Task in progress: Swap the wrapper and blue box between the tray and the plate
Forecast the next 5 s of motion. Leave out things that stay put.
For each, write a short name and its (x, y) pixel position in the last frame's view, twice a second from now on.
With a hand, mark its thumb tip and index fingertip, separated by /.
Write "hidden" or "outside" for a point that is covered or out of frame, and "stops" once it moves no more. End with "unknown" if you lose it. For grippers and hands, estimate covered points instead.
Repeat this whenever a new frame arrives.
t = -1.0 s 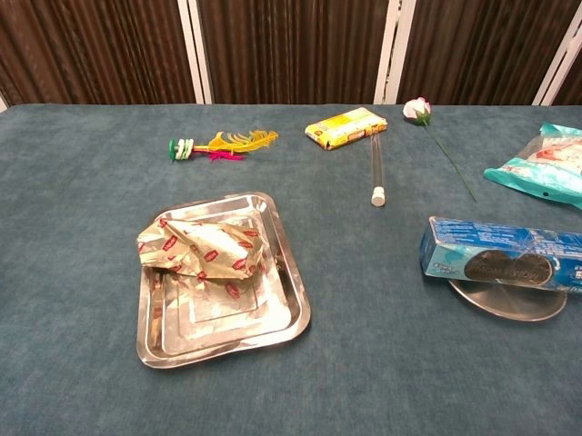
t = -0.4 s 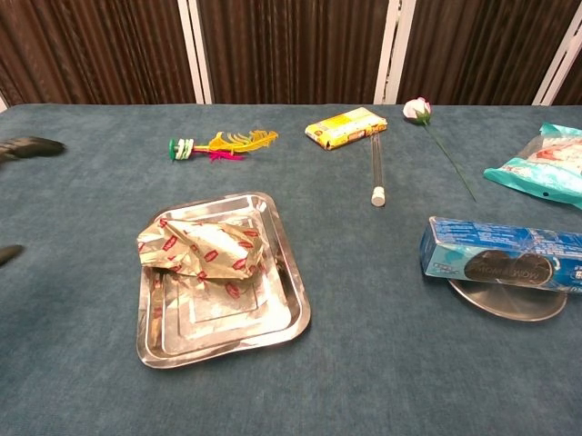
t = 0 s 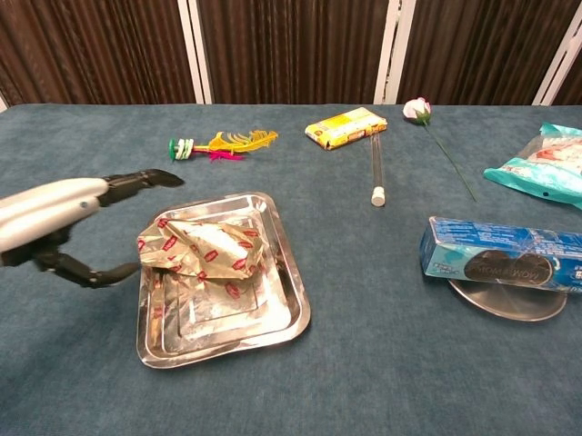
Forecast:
gold wrapper with red logos: (201, 248) (198, 249) (247, 200) (306, 183) (322, 186) stops
blue cookie box: (512, 255) (512, 255) (512, 255) (512, 255) (512, 255) (512, 255) (511, 257) (502, 271) (454, 304) (391, 351) (393, 351)
left robot hand: (140, 265)/(184, 183) (172, 253)/(190, 214) (233, 202)/(242, 176) (296, 175)/(309, 150) (316, 176)/(337, 128) (279, 193)/(310, 126) (69, 192)/(107, 115) (40, 189)/(76, 114) (24, 185)/(57, 108) (13, 183)/(45, 109) (14, 182)/(46, 110)
right robot hand: outside outside outside outside outside outside (570, 273)/(519, 193) (485, 295)/(495, 238) (450, 328)/(435, 257) (456, 345)/(375, 227) (440, 209)/(398, 115)

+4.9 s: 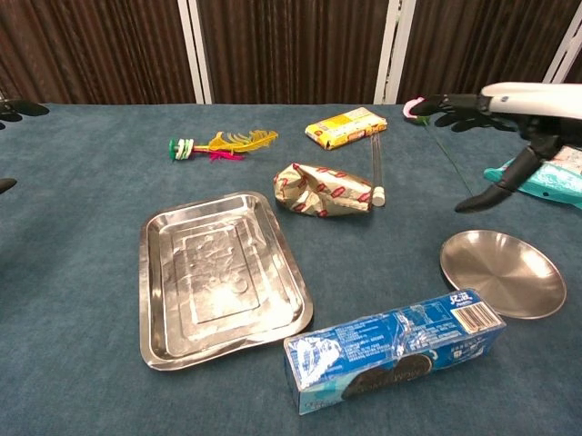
gold wrapper with red logos: (323, 190) (323, 190) (346, 169) (446, 189) (518, 255) stops
blue cookie box: (393, 351) (393, 351) (393, 351) (393, 351) (393, 351) (393, 351) (393, 351) (393, 351) (393, 353) (386, 301) (267, 252)
left robot hand: (16, 182)/(49, 111) (0, 181)/(25, 106) (0, 180)/(21, 104) (8, 199)/(46, 123) (19, 222)/(75, 144) (108, 272)/(179, 183) (326, 362)/(378, 259) (426, 365)/(446, 285) (425, 365)/(436, 301) (404, 314)/(428, 250) (280, 256)/(311, 209)
right robot hand: (456, 209)/(410, 112) (342, 207)/(323, 138) (340, 172)/(336, 132) (425, 186)/(422, 154) (510, 254)/(463, 202) outside outside outside outside outside outside

